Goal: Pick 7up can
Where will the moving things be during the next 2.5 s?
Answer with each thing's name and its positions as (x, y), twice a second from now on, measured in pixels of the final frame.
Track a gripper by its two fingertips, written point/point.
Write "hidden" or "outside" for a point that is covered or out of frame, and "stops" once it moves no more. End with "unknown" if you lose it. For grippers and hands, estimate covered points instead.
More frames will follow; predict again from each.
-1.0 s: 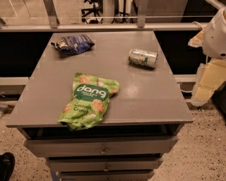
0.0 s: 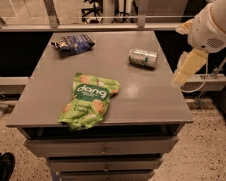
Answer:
robot gripper: (174, 86)/(177, 30) (159, 73)/(167, 27) (148, 68)/(160, 30) (144, 66)/(157, 34) (142, 65)/(153, 40) (141, 64)/(148, 47)

